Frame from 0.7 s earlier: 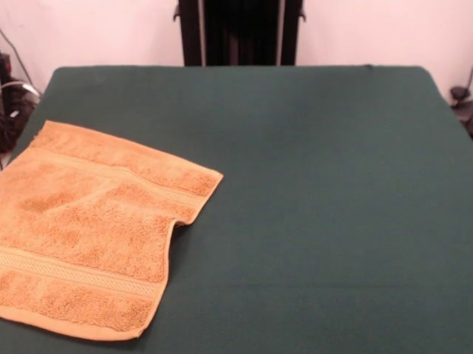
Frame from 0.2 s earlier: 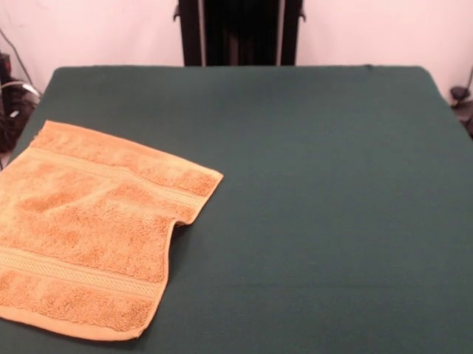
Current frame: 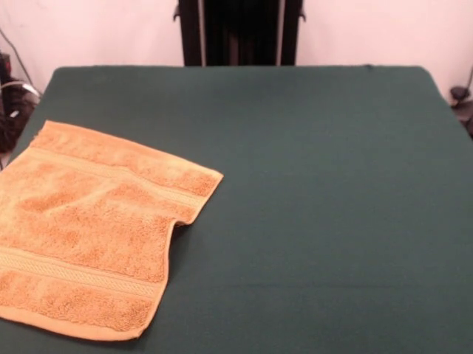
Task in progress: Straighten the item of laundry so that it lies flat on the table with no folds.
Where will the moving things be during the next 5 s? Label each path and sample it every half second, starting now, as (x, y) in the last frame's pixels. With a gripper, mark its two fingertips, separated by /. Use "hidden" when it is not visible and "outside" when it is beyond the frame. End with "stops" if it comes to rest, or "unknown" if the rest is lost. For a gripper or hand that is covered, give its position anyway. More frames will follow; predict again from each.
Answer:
orange towel: (86, 223) (86, 223) (86, 223) (86, 223) (86, 223) (86, 223) (81, 232) (66, 262) (56, 282) stops
gripper: outside outside outside outside (50, 199)/(18, 190) (43, 208)/(14, 197) (62, 239)/(35, 229) (39, 269)/(12, 257) (12, 307)/outside (16, 301)/outside (22, 269)/outside

